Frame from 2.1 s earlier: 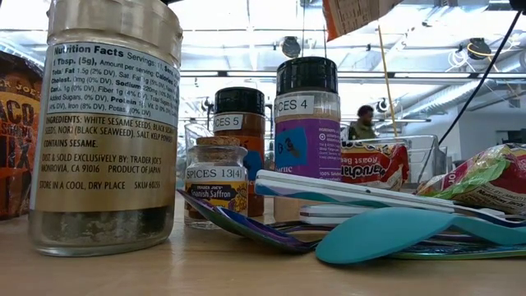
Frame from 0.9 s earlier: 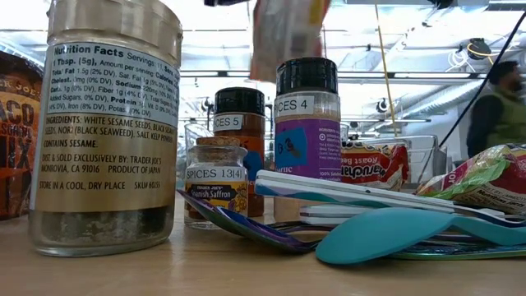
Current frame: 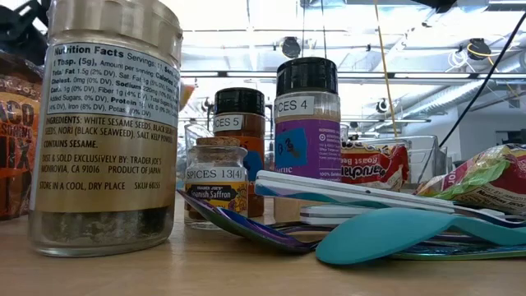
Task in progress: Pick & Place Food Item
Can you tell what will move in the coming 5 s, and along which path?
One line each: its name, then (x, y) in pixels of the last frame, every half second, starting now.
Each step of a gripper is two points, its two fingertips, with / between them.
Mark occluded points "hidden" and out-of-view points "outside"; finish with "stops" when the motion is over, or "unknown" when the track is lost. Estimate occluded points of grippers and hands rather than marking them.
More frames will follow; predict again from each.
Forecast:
orange ramen packet: (158, 115) (149, 143) hidden hidden hidden hidden hidden hidden hidden hidden hidden
left gripper: (155, 84)/(153, 87) (136, 119)/(134, 122) (126, 129)/(124, 132) (122, 130)/(122, 136) (118, 126)/(123, 138) (113, 115)/(123, 133) (116, 86)/(126, 106) (128, 52)/(138, 72) (143, 31)/(153, 51) (160, 14)/(171, 35) (190, 12)/(181, 33)

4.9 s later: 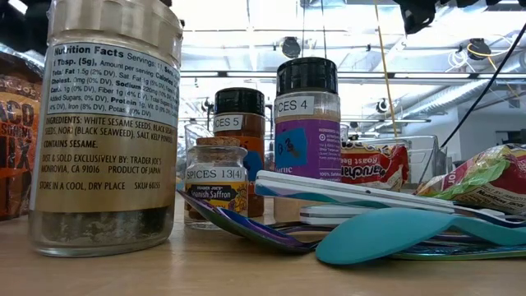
green and pink ramen packet: (487, 181) (487, 181) (487, 181) (487, 181) (487, 181) (492, 176) (503, 162) (505, 184) stops
white plastic utensil: (363, 193) (363, 193) (363, 193) (363, 193) (363, 193) (364, 193) (364, 194) (392, 193) (395, 196) stops
left gripper: (173, 2)/(184, 24) (190, 11)/(186, 31) (189, 9)/(194, 29) (189, 7)/(199, 28) (191, 11)/(200, 30) (192, 12)/(200, 32) (192, 12)/(200, 32) (192, 12)/(200, 32) (192, 13)/(200, 32) (192, 15)/(199, 36) (191, 22)/(198, 47)

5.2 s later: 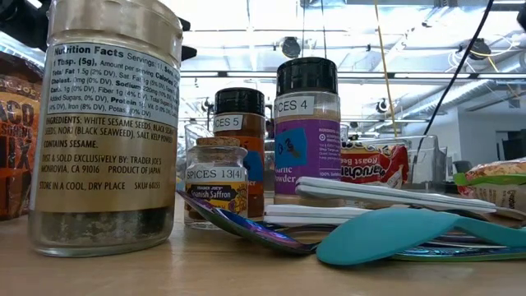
green and pink ramen packet: (505, 188) (500, 187) (505, 127) (429, 74) (353, 21) (347, 19) (343, 18) (344, 17) (345, 14) (342, 9) (340, 9)
white plastic utensil: (395, 196) (401, 201) (402, 209) stops
left gripper: (191, 25)/(197, 52) (189, 21)/(196, 49) (189, 21)/(196, 49) (192, 17)/(197, 44) (196, 12)/(198, 38) (232, 5)/(235, 25) (268, 0)/(270, 12) (302, 0)/(302, 0) stops
right gripper: outside outside outside outside (382, 0)/(385, 8) (374, 0)/(377, 7) (368, 0)/(372, 6) (370, 0)/(373, 5) (371, 0)/(374, 2) (368, 0)/(372, 0) (367, 0)/(370, 0)

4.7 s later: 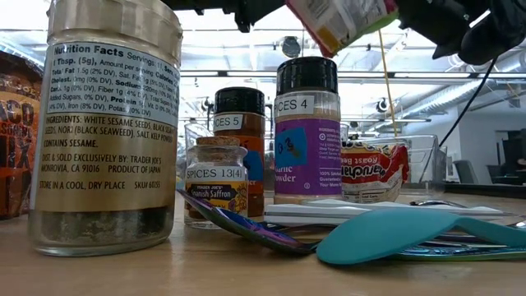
green and pink ramen packet: (340, 8) (340, 9) (339, 10) (336, 8) (301, 13) (244, 35) hidden hidden hidden hidden hidden
left gripper: (304, 0)/(304, 0) (304, 0)/(304, 0) (304, 0)/(304, 0) (301, 0)/(301, 0) outside (220, 16)/(218, 20) (160, 60)/(158, 64) (133, 95)/(132, 99) (131, 104)/(132, 113) (131, 86)/(135, 101) (131, 59)/(138, 77)
right gripper: (367, 0)/(371, 0) (366, 0)/(369, 0) (365, 0)/(368, 0) (362, 0)/(363, 0) (330, 0)/(333, 0) stops

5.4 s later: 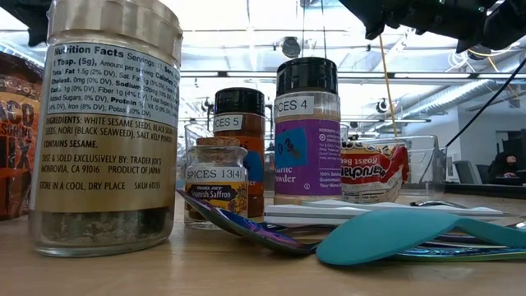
left gripper: (131, 37)/(140, 58) (131, 32)/(140, 52) (131, 25)/(140, 45) (131, 21)/(140, 41) (127, 16)/(136, 37) (111, 8)/(119, 29) (111, 0)/(119, 16) stops
right gripper: (332, 0)/(335, 0) (332, 0)/(335, 0) (332, 0)/(335, 0) (332, 0)/(335, 0) outside outside (409, 102)/(397, 132) (401, 125)/(396, 158) (393, 148)/(394, 184) (393, 155)/(395, 182) (391, 152)/(394, 171)

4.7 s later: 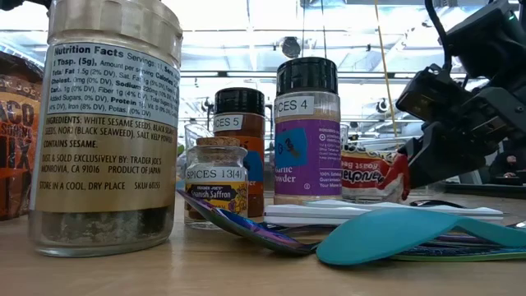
red roast beef ramen packet: (368, 176) (367, 173) (390, 133) (368, 95) (347, 57) (334, 25) (331, 21) (326, 18) (322, 20) (318, 21) (316, 21)
left gripper: (111, 0)/(119, 16) (111, 0)/(119, 16) (111, 0)/(119, 16) (161, 0)/(168, 13) (211, 0)/(217, 9) (263, 0)/(268, 2) outside outside outside (284, 0)/(284, 4) (285, 0)/(285, 3)
right gripper: (392, 158)/(394, 181) (390, 148)/(393, 164) (372, 66)/(378, 76) outside outside outside outside outside outside outside outside

